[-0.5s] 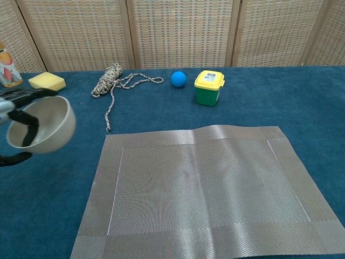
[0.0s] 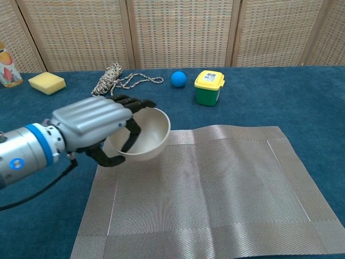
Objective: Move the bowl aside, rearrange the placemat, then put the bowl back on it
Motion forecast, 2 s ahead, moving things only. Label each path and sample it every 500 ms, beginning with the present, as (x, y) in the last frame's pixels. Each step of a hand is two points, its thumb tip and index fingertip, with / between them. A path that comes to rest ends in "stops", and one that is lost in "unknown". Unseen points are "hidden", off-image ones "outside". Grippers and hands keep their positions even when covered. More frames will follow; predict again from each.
cream bowl: (139, 134) (178, 159) (174, 162) stops
robot hand: (123, 159)/(124, 151) (160, 182)/(163, 174) (143, 180)/(181, 125) (58, 137)/(86, 70) outside

